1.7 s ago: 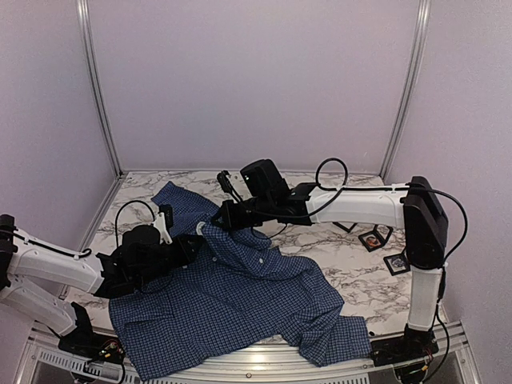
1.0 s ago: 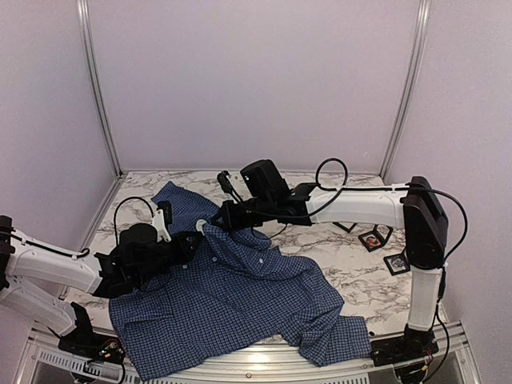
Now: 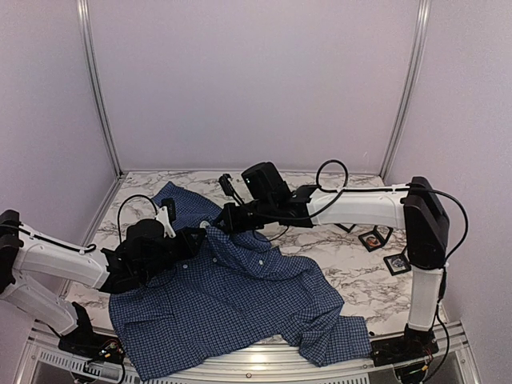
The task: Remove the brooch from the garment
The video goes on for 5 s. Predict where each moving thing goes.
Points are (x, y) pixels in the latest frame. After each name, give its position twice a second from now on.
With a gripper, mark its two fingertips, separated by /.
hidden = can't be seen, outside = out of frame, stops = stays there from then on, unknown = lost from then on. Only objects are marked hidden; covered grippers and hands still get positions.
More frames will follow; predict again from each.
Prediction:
round brooch: (205, 227) (204, 229) (204, 230) (204, 231) (205, 228) (211, 224) (217, 221) (222, 221) (223, 217) stops
left gripper: (205, 230)/(206, 234) (204, 231)/(205, 235) (204, 232)/(205, 236) (204, 233)/(205, 237) (203, 229)/(204, 233) (208, 225)/(209, 228) (215, 222)/(215, 225) (220, 221)/(220, 225) (221, 218)/(221, 221) stops
right gripper: (213, 223)/(214, 226) (213, 223)/(214, 226) (213, 222)/(214, 226) (213, 222)/(214, 225) (218, 225)/(219, 228) (223, 220)/(224, 223) (228, 214)/(229, 217) stops

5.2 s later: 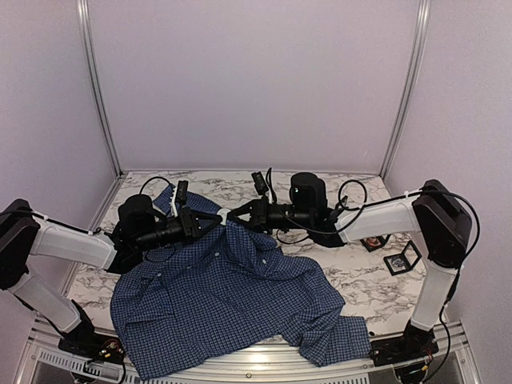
round brooch: (224, 216) (225, 216) (225, 216) (224, 217) (223, 218) (221, 223) (219, 227) (216, 231) (209, 226) (205, 199) (209, 193)
left gripper: (222, 217)/(222, 220) (222, 217)/(222, 220) (222, 217)/(222, 220) (222, 218)/(222, 221) (221, 219)/(221, 222) (219, 223)/(219, 226) (217, 227)/(217, 230) (214, 230)/(214, 233) (208, 225)/(208, 228) (202, 199)/(202, 202) (206, 193)/(206, 197)
right gripper: (227, 214)/(227, 217) (227, 214)/(228, 217) (227, 215)/(228, 218) (228, 215)/(228, 218) (228, 215)/(229, 218) (228, 219)/(229, 222) (229, 223)/(229, 226) (228, 226)/(229, 229) (226, 227)/(227, 230) (222, 239)/(223, 242) (220, 235)/(221, 238)

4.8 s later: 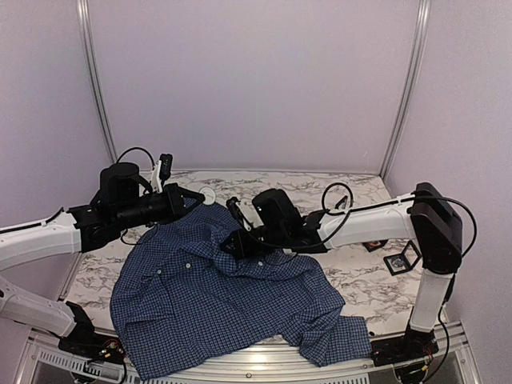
round brooch: (207, 196) (214, 187) (221, 181) (225, 183) (229, 188) (231, 190) (231, 191) (232, 191) (233, 191) (232, 188) (230, 185)
left gripper: (204, 196)/(204, 199) (210, 188)/(210, 191) (216, 182)/(216, 186) (221, 184)/(221, 188) (225, 189)/(225, 192) (227, 191)/(227, 194) (227, 191)/(227, 195) (227, 192)/(227, 195) (228, 191)/(228, 195) (227, 189)/(227, 192) (226, 187)/(226, 190)
right gripper: (220, 246)/(221, 249) (220, 212)/(221, 215) (229, 193)/(229, 196) (231, 184)/(231, 188) (231, 184)/(231, 188) (231, 186)/(231, 190) (231, 188)/(231, 191) (229, 191)/(229, 194) (229, 190)/(229, 193) (229, 187)/(229, 190) (228, 183)/(228, 187)

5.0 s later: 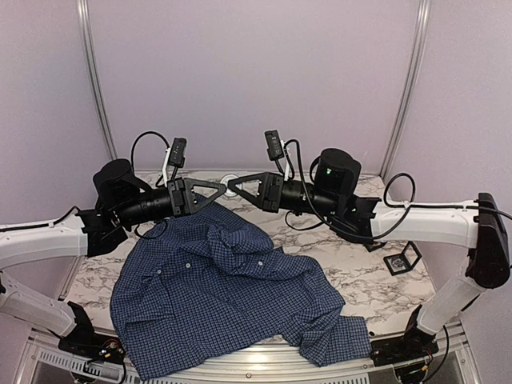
round brooch: (230, 185) (230, 188) (229, 184) (226, 174) (222, 154) hidden (245, 161) (246, 167) stops
left gripper: (226, 186)/(226, 190) (225, 188)/(225, 192) (224, 185)/(224, 189) (221, 175)/(222, 179) (218, 158)/(219, 161) (223, 160)/(225, 162) (235, 162)/(238, 163) (241, 170)/(244, 171) (240, 173)/(243, 174) (240, 173)/(244, 177) (241, 172)/(245, 183)
right gripper: (228, 182)/(228, 186) (228, 184)/(228, 187) (233, 176)/(233, 179) (247, 164)/(247, 168) (266, 158)/(266, 161) (274, 157)/(274, 161) (273, 162)/(273, 167) (265, 164)/(268, 173) (254, 161)/(257, 170) (247, 167)/(251, 175) (247, 167)/(249, 172)

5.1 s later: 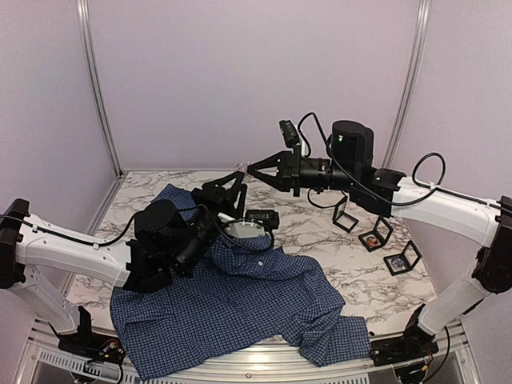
round brooch: (244, 169) (247, 168) (250, 167) (283, 184) (315, 201) (348, 217) stops
left gripper: (242, 172)/(246, 185) (232, 163)/(239, 189) (217, 154)/(227, 192) (206, 160)/(222, 189) (196, 167)/(218, 186) (185, 174)/(213, 183) (184, 174)/(213, 182) stops
right gripper: (247, 167)/(248, 171) (250, 166)/(251, 169) (254, 164)/(255, 167) (286, 181)/(286, 184) (317, 198)/(318, 202) (349, 216)/(350, 219) (349, 215)/(349, 218) stops

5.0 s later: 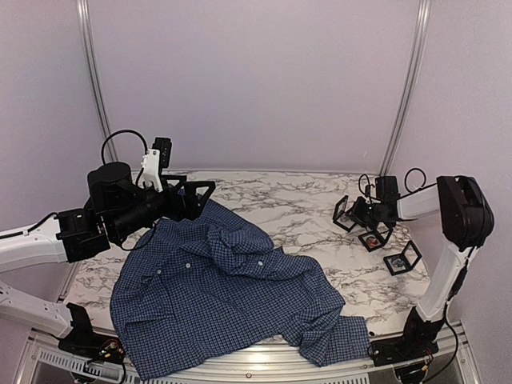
blue checked shirt: (224, 287) (224, 287) (224, 287) (224, 287) (224, 287) (224, 287) (224, 287) (222, 285) (220, 284) (218, 281) (218, 278)
left gripper: (186, 178)/(215, 184) (186, 177)/(212, 183) (186, 174)/(200, 181) (175, 171)/(183, 184) (176, 182)/(184, 189) (173, 202)/(186, 200) (168, 208)/(180, 205) (157, 189)/(164, 187) (146, 171)/(150, 169) (139, 159)/(142, 158) (134, 146)/(138, 147)
right gripper: (346, 212)/(351, 218) (349, 207)/(355, 215) (348, 199)/(353, 204) (303, 194)/(308, 199) (255, 202)/(261, 208) (223, 219)/(231, 226) (219, 228)/(227, 235) (222, 239)/(229, 246) (224, 246)/(231, 253) (225, 235)/(231, 243) (230, 223)/(238, 234)

